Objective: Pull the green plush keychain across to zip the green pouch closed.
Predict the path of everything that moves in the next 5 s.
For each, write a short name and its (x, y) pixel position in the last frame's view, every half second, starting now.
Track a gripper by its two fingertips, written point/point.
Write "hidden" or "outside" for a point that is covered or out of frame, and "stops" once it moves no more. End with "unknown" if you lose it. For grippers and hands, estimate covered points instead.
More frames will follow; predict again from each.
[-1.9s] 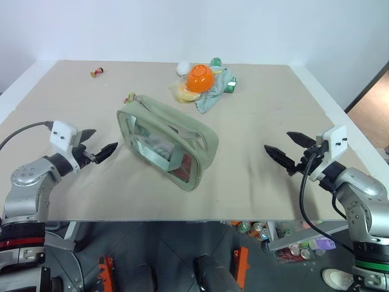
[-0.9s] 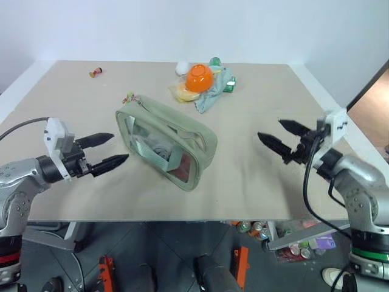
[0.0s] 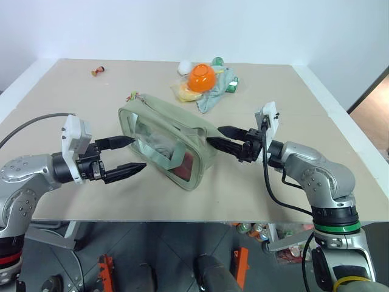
green pouch with clear window: (169, 141) (168, 142) (180, 135) (193, 128) (197, 127) (199, 128) (199, 131) (199, 134) (199, 137) (198, 138) (200, 141)
green plush keychain: (133, 99) (136, 98) (144, 97) (152, 97) (154, 97) (156, 97) (153, 104) (147, 113) (142, 122) (141, 125) (143, 126)
left gripper: (136, 140)/(147, 164) (136, 139)/(148, 162) (136, 138)/(148, 161) (137, 138)/(149, 160) (140, 131)/(153, 152) (151, 127)/(161, 149) (149, 126)/(159, 148) (144, 126)/(154, 146) (139, 126)/(150, 145) (132, 124)/(145, 144) (120, 118)/(137, 135)
right gripper: (217, 128)/(206, 139) (213, 138)/(203, 143) (224, 123)/(218, 131) (236, 109)/(233, 119) (241, 105)/(234, 119) (247, 111)/(231, 125) (249, 115)/(233, 127) (250, 119)/(236, 128) (250, 123)/(239, 129) (249, 124)/(237, 131) (250, 127)/(240, 144)

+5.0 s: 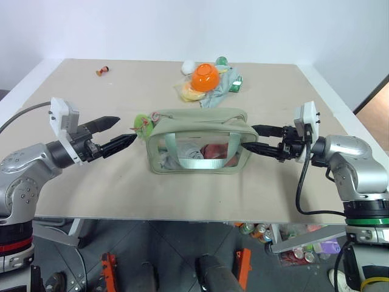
green plush keychain: (143, 126) (143, 126) (144, 126) (145, 127) (147, 116) (149, 106) (166, 95) (180, 104) (195, 112) (197, 115) (197, 116)
left gripper: (120, 118)/(137, 135) (122, 120)/(139, 136) (123, 117)/(140, 133) (125, 118)/(140, 127) (133, 108)/(143, 115) (141, 98)/(146, 103) (159, 84)/(162, 93) (171, 85)/(173, 106) (182, 86)/(185, 119) (159, 109)/(168, 136) (153, 126)/(163, 143)
right gripper: (250, 127)/(240, 144) (249, 119)/(239, 143) (252, 131)/(244, 137) stops

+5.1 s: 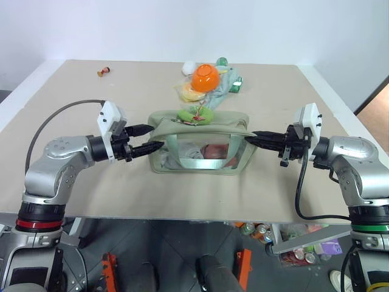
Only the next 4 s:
green pouch with clear window: (201, 142) (202, 142) (201, 143) (204, 143) (207, 142) (208, 142) stops
green plush keychain: (197, 116) (197, 114) (193, 114) (196, 112) (199, 110) (258, 89) (295, 113) (281, 132) (267, 151)
left gripper: (155, 128)/(165, 143) (159, 128)/(165, 133) (157, 128)/(163, 133) (159, 129)/(165, 133) (161, 129)/(167, 133) (162, 129)/(167, 133) (165, 130)/(171, 135) stops
right gripper: (251, 132)/(244, 138) (253, 134)/(246, 144) (240, 71)/(233, 91) (217, 96)/(212, 109) (206, 113)/(201, 119) (262, 92)/(258, 97) (295, 116)/(291, 120) (281, 134)/(277, 138) (266, 153)/(263, 156)

